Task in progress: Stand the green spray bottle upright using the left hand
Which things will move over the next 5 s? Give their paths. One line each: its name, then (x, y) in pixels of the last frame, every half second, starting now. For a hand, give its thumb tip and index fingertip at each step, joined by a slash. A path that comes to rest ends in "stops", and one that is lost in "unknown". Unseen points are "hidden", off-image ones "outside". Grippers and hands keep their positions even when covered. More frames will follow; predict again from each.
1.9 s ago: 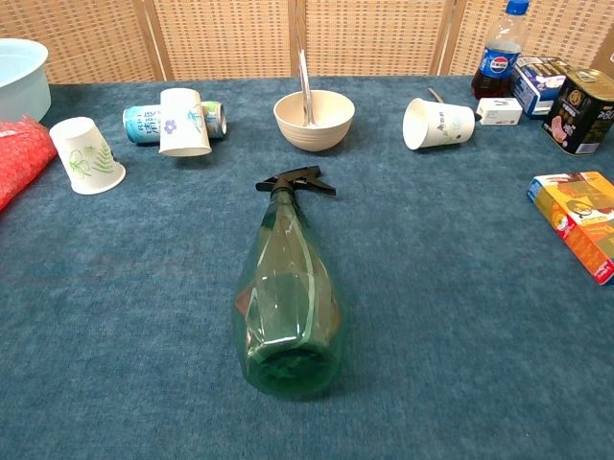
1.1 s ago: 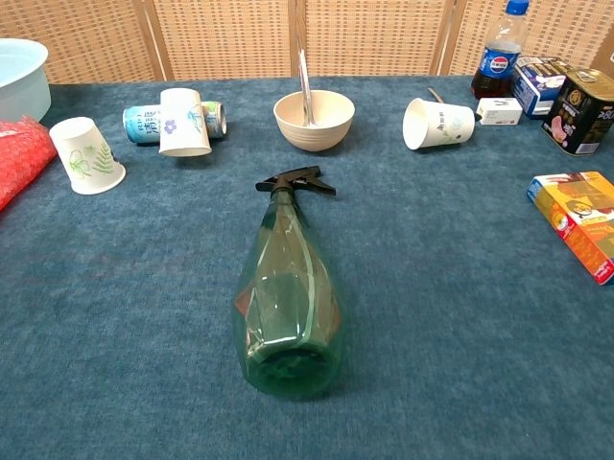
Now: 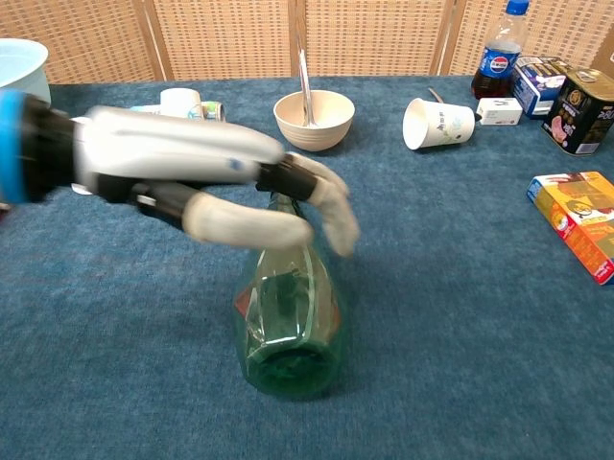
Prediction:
green spray bottle: (290, 292) (290, 292) (289, 292) (274, 287) (218, 265) (164, 231) (150, 212) (153, 220) stops
left robot hand: (308, 234)/(347, 251) (474, 317)/(462, 314) (452, 294)/(435, 320) (389, 266)/(380, 308) (291, 254)/(295, 293) (182, 227)/(197, 260) (139, 167)/(149, 200) (142, 54)/(175, 93) (152, 66)/(150, 66) (152, 131)/(165, 88) (166, 180)/(198, 121)

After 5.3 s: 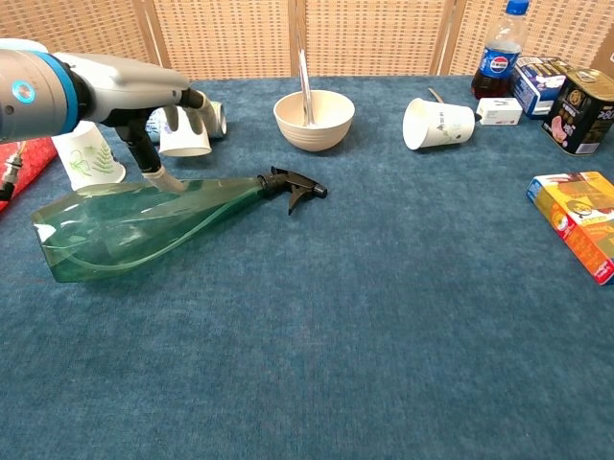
green spray bottle: (153, 223) (153, 223) (153, 223) (153, 223) (150, 222) (145, 215) (159, 185) (177, 126) (146, 92) (127, 103) (131, 127)
left robot hand: (182, 189)/(213, 132) (211, 202)/(232, 141) (235, 203)/(233, 154) (228, 216)/(224, 170) (233, 204)/(223, 178) (221, 201)/(216, 174) (228, 166)/(224, 139) (226, 74)/(213, 45) (148, 12)/(148, 1) (84, 14)/(94, 0) (78, 48)/(86, 8)

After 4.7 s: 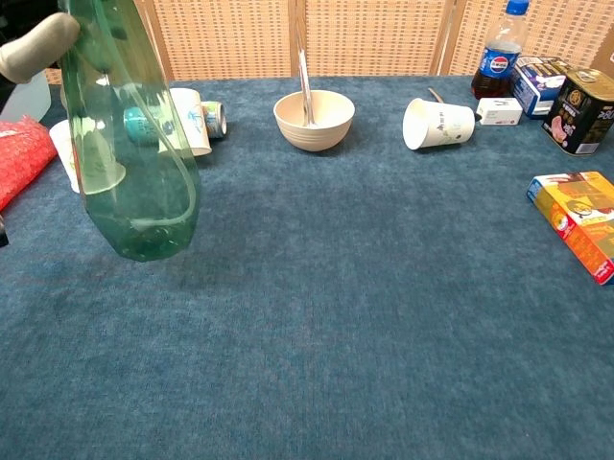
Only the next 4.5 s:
green spray bottle: (129, 114) (131, 136) (125, 164) (115, 184) (99, 192) (84, 199) (78, 202) stops
left robot hand: (74, 23)/(82, 0) (82, 64)/(88, 13) (82, 116)/(94, 57) (73, 153)/(87, 88) (37, 154)/(62, 99) (8, 155)/(70, 112) outside outside outside outside

